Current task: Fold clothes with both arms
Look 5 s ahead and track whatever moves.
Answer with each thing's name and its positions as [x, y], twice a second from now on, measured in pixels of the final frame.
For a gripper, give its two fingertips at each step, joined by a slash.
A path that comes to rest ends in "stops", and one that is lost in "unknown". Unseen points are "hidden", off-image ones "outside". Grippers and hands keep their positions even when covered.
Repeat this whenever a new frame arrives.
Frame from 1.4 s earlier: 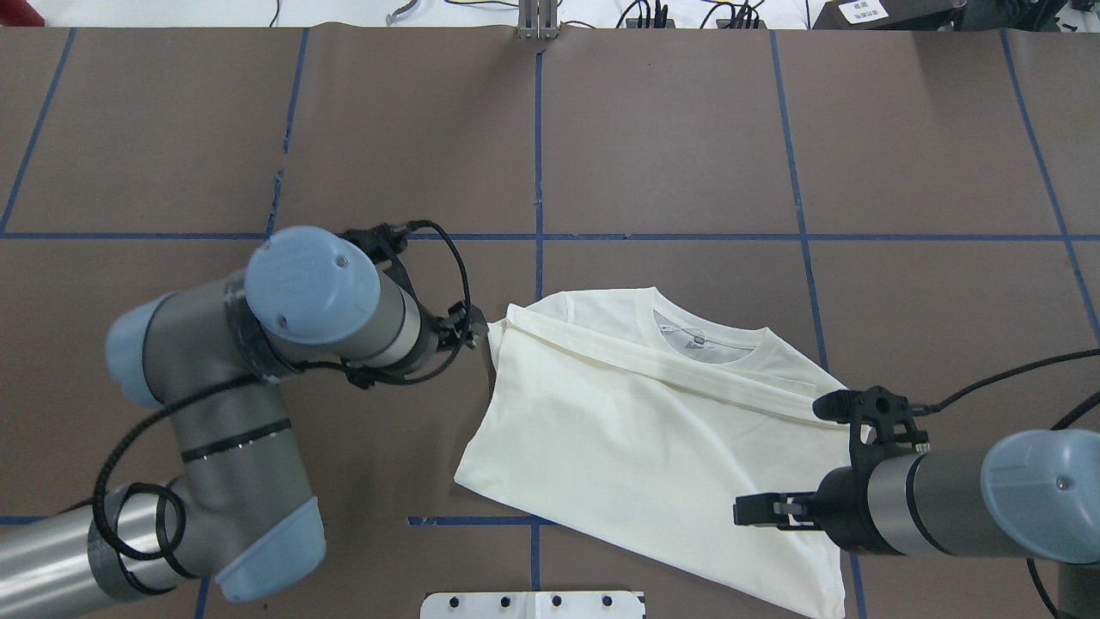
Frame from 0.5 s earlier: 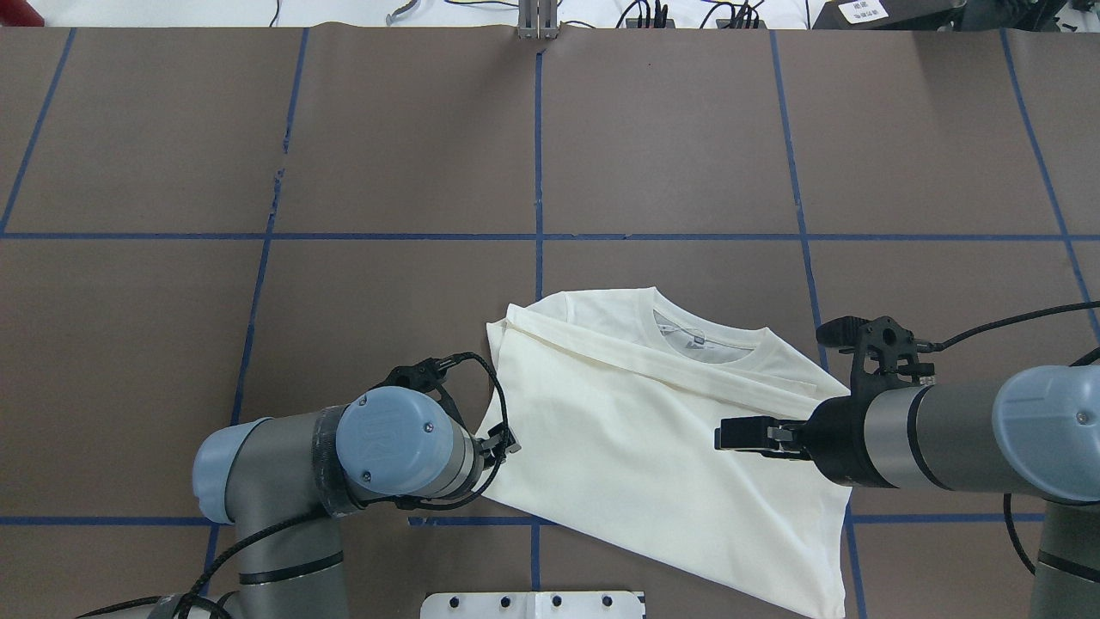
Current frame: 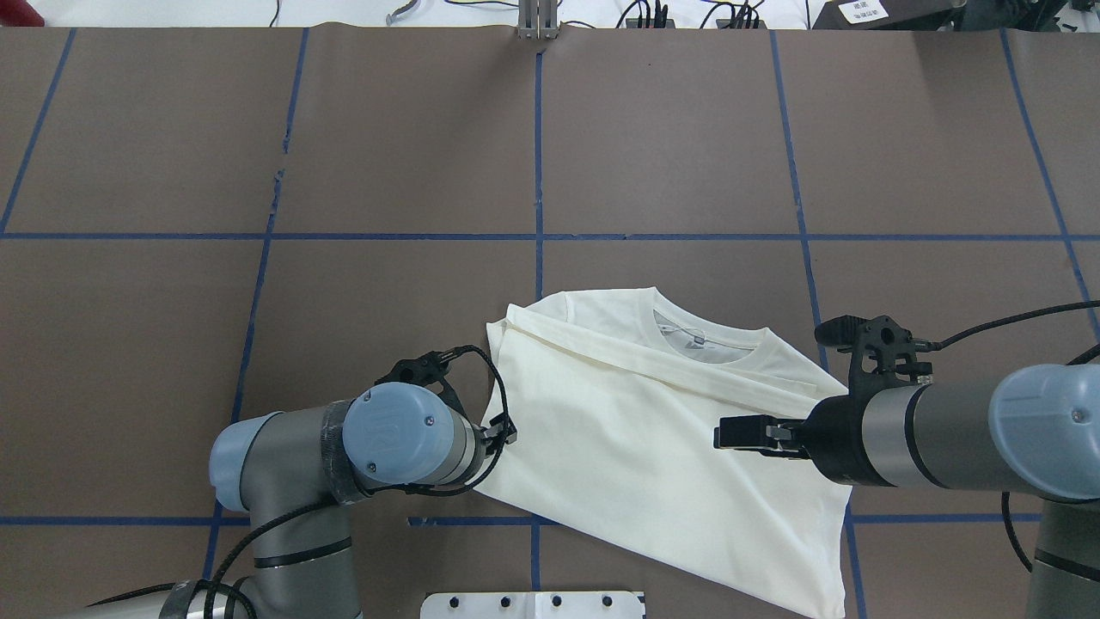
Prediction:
white T-shirt: [665, 435] [635, 419] [605, 403] [572, 378] [531, 327] [515, 306] stops
robot's left gripper: [451, 470]/[497, 444] [473, 450]/[475, 449] [448, 378]/[449, 378] [397, 265]/[398, 265] [411, 168]/[412, 168] [419, 136]/[421, 136] [372, 119]/[421, 103] [324, 161]/[395, 141] [319, 190]/[394, 171] [323, 197]/[397, 178] [324, 198]/[398, 179]
robot's right gripper: [717, 438]/[785, 448] [718, 438]/[785, 448] [719, 436]/[787, 447] [723, 428]/[790, 440] [717, 421]/[783, 433] [696, 411]/[762, 423] [670, 395]/[737, 406] [584, 379]/[655, 381] [534, 397]/[601, 390] [553, 414]/[617, 402] [562, 421]/[625, 407]

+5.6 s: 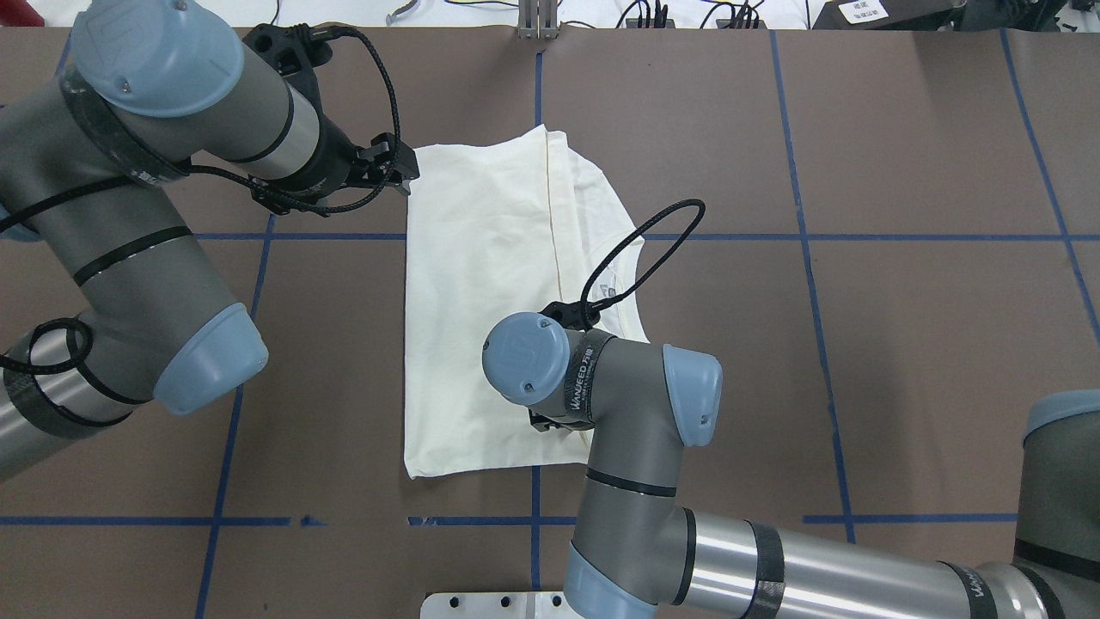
robot's left gripper: [330, 207]/[403, 188] [333, 212]/[407, 193] [338, 222]/[411, 205] [340, 225]/[413, 208] [341, 237]/[414, 220] [371, 355]/[434, 326] [397, 469]/[453, 433] [400, 482]/[448, 449] [399, 473]/[438, 447] [402, 475]/[436, 452] [415, 476]/[424, 470]
robot's right gripper: [575, 422]/[636, 407] [582, 418]/[644, 402] [596, 405]/[657, 389] [626, 383]/[687, 365] [620, 358]/[684, 338] [585, 344]/[656, 325] stops

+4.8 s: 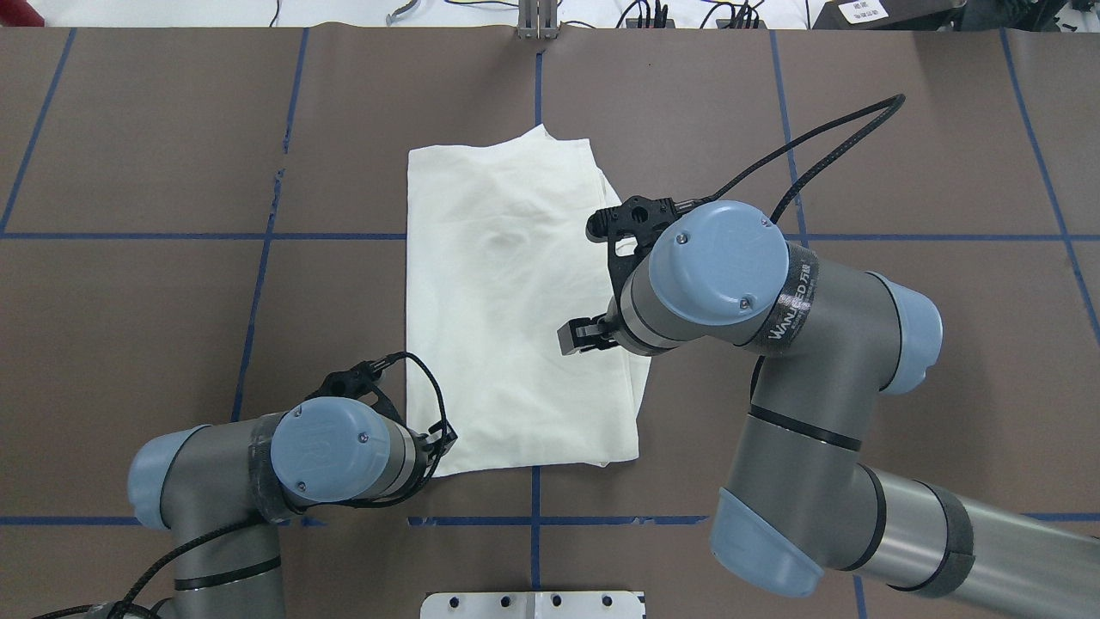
robot's left gripper: [407, 473]/[431, 458] [421, 480]/[422, 479] [417, 468]/[418, 467] [416, 457]/[417, 456] [416, 452]/[417, 452] [417, 452]/[419, 451] [416, 448]/[417, 447] stops
robot's right gripper: [583, 344]/[655, 329] [583, 344]/[655, 330] [574, 370]/[647, 376] [575, 414]/[645, 435] [583, 424]/[650, 446] [587, 432]/[652, 452] [571, 428]/[635, 449] [579, 429]/[642, 450] [583, 431]/[646, 452] [594, 436]/[633, 448] [609, 440]/[615, 442]

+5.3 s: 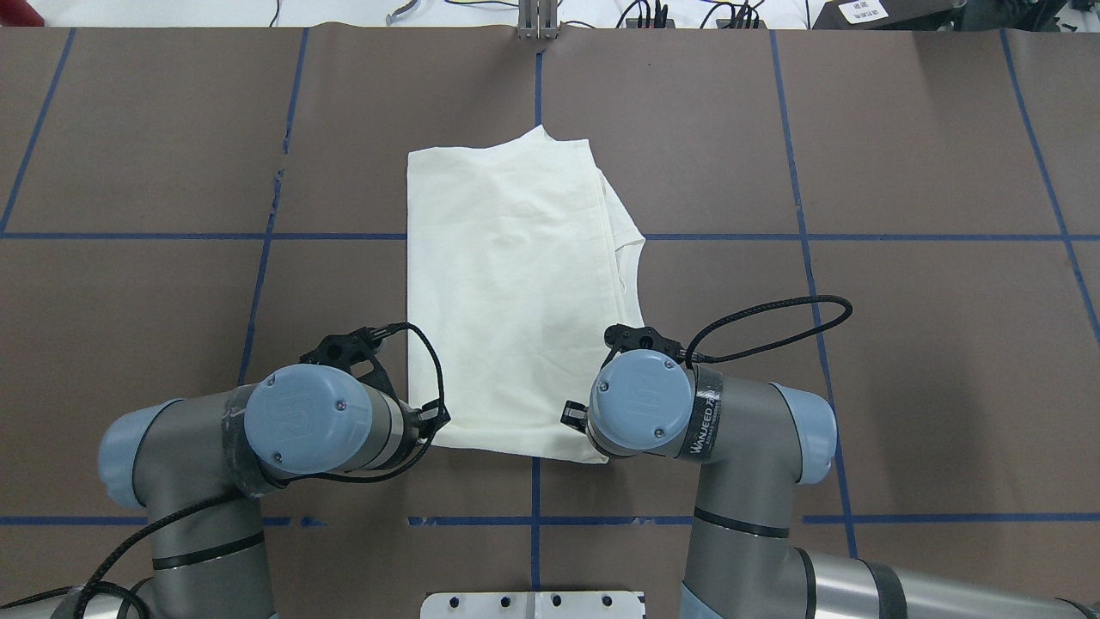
white T-shirt: [519, 299] [523, 315] [528, 365] [525, 369] [530, 329] [526, 299] [529, 280] stops
robot's left gripper: [413, 438]/[414, 438] [422, 473]/[423, 473] [431, 555]/[433, 554] [425, 511]/[427, 510] [419, 346]/[421, 345] [414, 236]/[416, 235] [405, 215]/[418, 209] [382, 217]/[439, 193] [425, 280]/[475, 251] [435, 289]/[481, 259] [447, 305]/[491, 276]
robot's right gripper: [607, 435]/[611, 437] [608, 447]/[612, 448] [595, 500]/[600, 501] [586, 446]/[590, 447] [603, 320]/[606, 321] [577, 235]/[580, 237] [575, 204]/[586, 209] [589, 142]/[639, 164] [605, 128]/[665, 150] [608, 124]/[669, 146] [614, 117]/[675, 140]

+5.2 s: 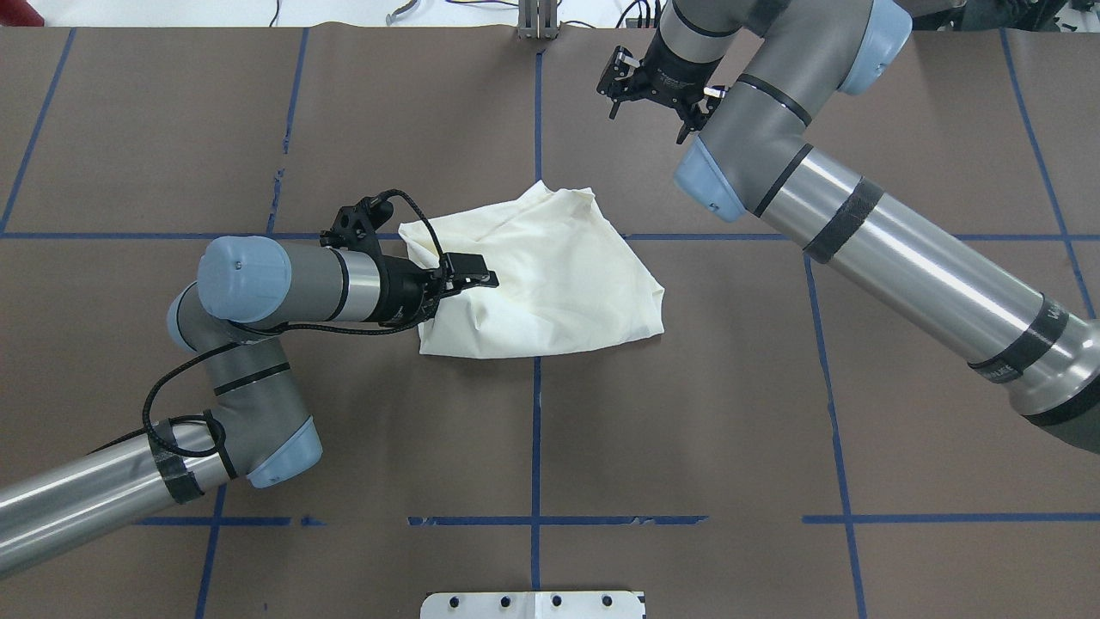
white T-shirt: [529, 280] [532, 286] [532, 299] [530, 307] stops
robot's left gripper: [451, 308]/[494, 281] [465, 351]/[512, 325] [480, 401]/[528, 379] [474, 418]/[529, 395] [408, 406]/[475, 391] [251, 256]/[327, 259] outside/[33, 137] outside outside outside outside
robot's right gripper: [615, 116]/[676, 139] [617, 115]/[679, 138] [617, 115]/[678, 137] [620, 114]/[681, 136] [665, 116]/[728, 134] [799, 126]/[866, 128] [1009, 149]/[1077, 142] outside outside outside outside

